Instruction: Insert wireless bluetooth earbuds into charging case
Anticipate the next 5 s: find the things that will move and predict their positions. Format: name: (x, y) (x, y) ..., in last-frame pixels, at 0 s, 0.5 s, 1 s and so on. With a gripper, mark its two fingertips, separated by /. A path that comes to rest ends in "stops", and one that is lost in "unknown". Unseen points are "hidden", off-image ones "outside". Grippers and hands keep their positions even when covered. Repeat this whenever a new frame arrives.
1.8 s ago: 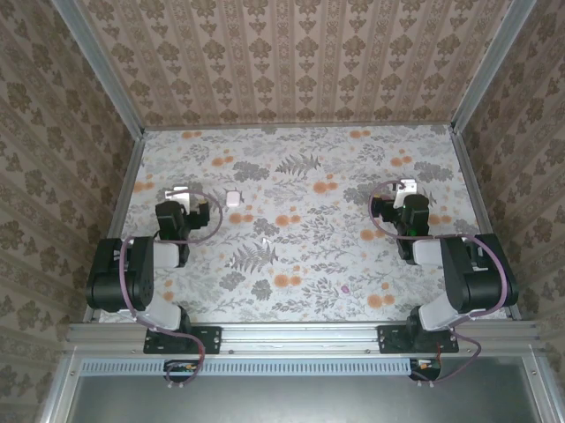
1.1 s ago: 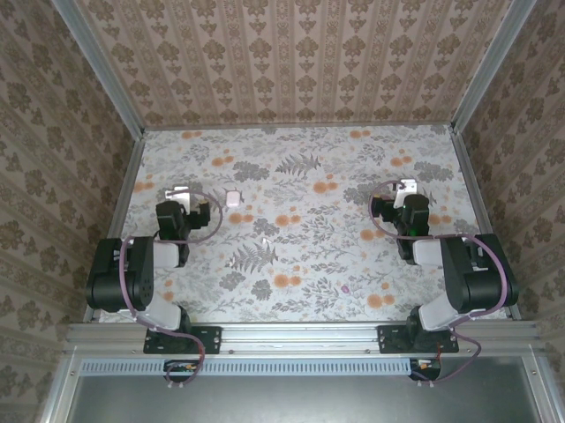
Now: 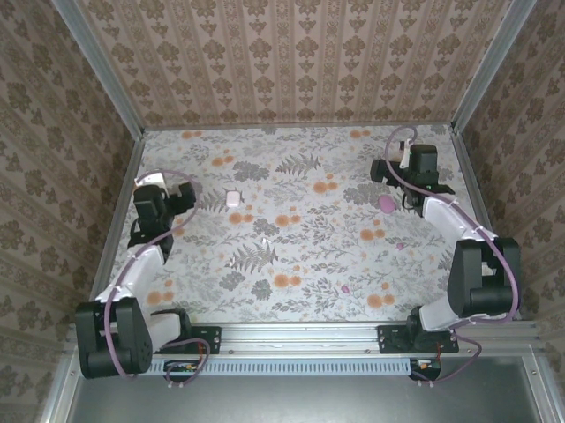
pink charging case: (387, 204) (387, 204) (387, 204) (383, 205) (381, 205) (363, 208) hidden hidden hidden (307, 188) (308, 187)
robot's left gripper: (152, 194)/(183, 184) (177, 197)/(202, 186) (184, 195)/(208, 186) (191, 188)/(215, 180) (198, 187)/(222, 180) (198, 183)/(223, 176) (209, 187)/(232, 180) (210, 186)/(233, 179) (243, 186)/(260, 180) (292, 183)/(303, 181) (303, 184)/(310, 183)
robot's right gripper: (379, 163)/(409, 166) (377, 186)/(399, 193) (377, 197)/(395, 201) (374, 201)/(391, 202) (374, 202)/(388, 201) (366, 204)/(376, 203) (320, 220)/(330, 213) (320, 221)/(331, 215) (313, 205)/(321, 198) (303, 194)/(310, 183) (302, 192)/(309, 181)

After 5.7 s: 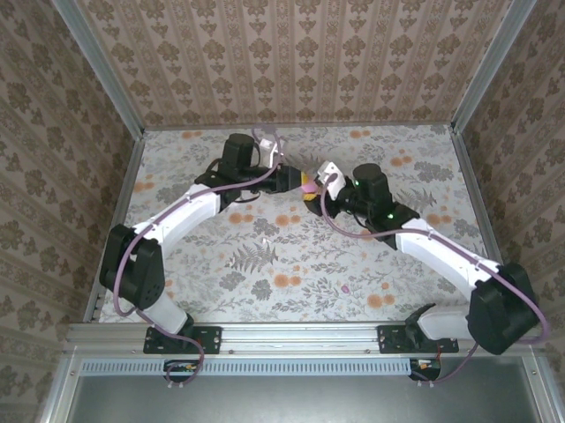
pink charging case: (308, 185) (297, 160) stops
robot's left gripper: (303, 180)/(307, 179) (291, 157)/(293, 153) stops
robot's right gripper: (304, 192)/(315, 176) (322, 172)/(336, 156) (305, 185)/(321, 158) (305, 186)/(317, 160) (299, 167)/(310, 145) (295, 164)/(302, 148) (296, 167)/(305, 149) (297, 163)/(304, 147) stops

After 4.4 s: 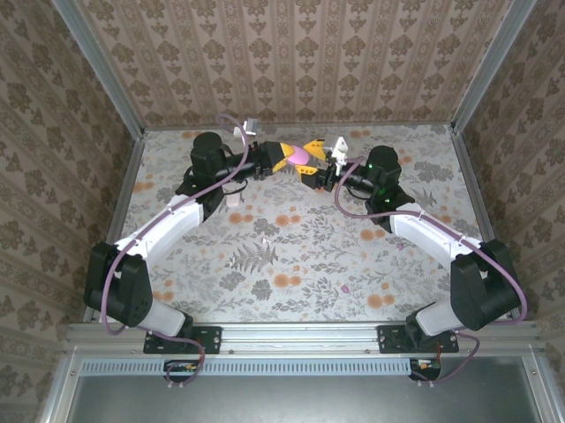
pink charging case: (297, 155) (297, 155) (298, 157) (303, 164) (302, 171) (303, 173) (302, 174) stops
robot's left gripper: (292, 154)/(293, 150) (292, 153)/(293, 150) (290, 156)/(293, 148) (268, 163)/(275, 169) (291, 181)/(294, 194) (297, 178)/(300, 190) stops
robot's right gripper: (297, 163)/(305, 145) (297, 163)/(305, 147) (298, 163)/(304, 151) (307, 169)/(310, 157) (306, 177)/(307, 165) (306, 179)/(306, 167) (306, 183)/(306, 171) stops

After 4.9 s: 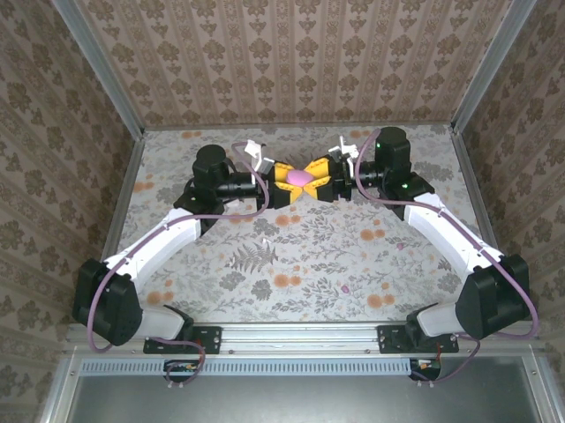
robot's left gripper: (300, 176)/(303, 189) (301, 176)/(303, 189) (301, 177)/(303, 190) (301, 178)/(302, 187) (296, 174)/(300, 182) stops
robot's right gripper: (305, 185)/(304, 172) (304, 185)/(304, 172) (304, 184)/(304, 171) (305, 185)/(304, 170) (307, 181)/(311, 159) (308, 180)/(314, 166) (305, 174)/(311, 162) (304, 174)/(310, 164) (303, 165)/(310, 155) (303, 153)/(313, 148) (382, 156)/(395, 163)

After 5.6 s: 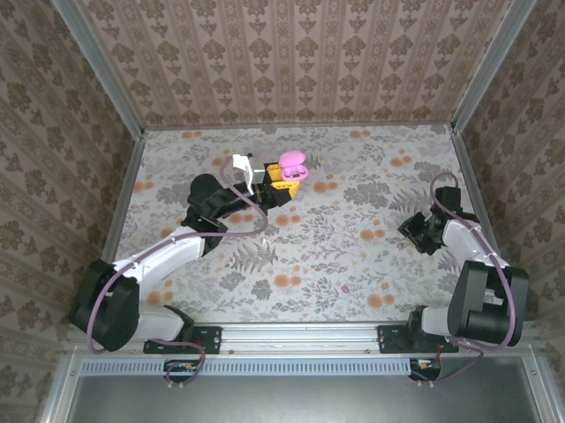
pink earbud: (400, 246) (393, 246) (387, 246) (378, 245) (364, 239) (362, 236) stops
robot's right gripper: (403, 230)/(412, 238) (395, 238)/(403, 244) (388, 240)/(395, 245) (373, 239)/(380, 243) (361, 234)/(367, 238) (358, 230)/(368, 235) (356, 236)/(366, 241) (348, 232)/(358, 237) (358, 231)/(366, 236) (358, 231)/(365, 234) (356, 228)/(362, 231)

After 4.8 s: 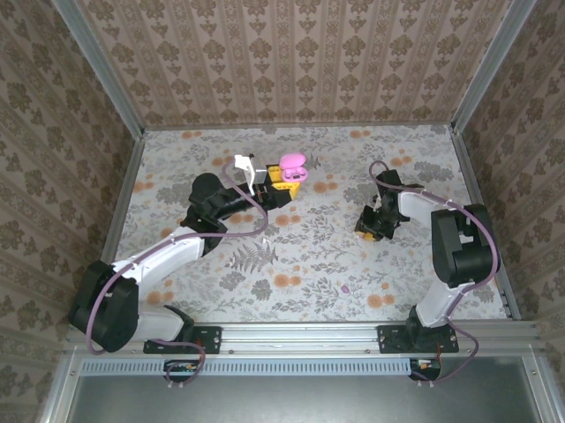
pink charging case: (294, 168) (294, 169) (295, 171) (297, 174) (298, 176) (300, 178) stops
robot's left gripper: (295, 173)/(299, 182) (295, 173)/(299, 182) (295, 173)/(299, 182) (294, 173)/(299, 182) (298, 182)/(303, 191) stops
robot's right gripper: (358, 230)/(364, 233) (353, 229)/(360, 232) (353, 230)/(359, 232) (351, 225)/(356, 227) (341, 182)/(347, 183) (319, 170)/(325, 169) (309, 176)/(315, 175) (310, 179)/(316, 178) (308, 177)/(314, 176) stops

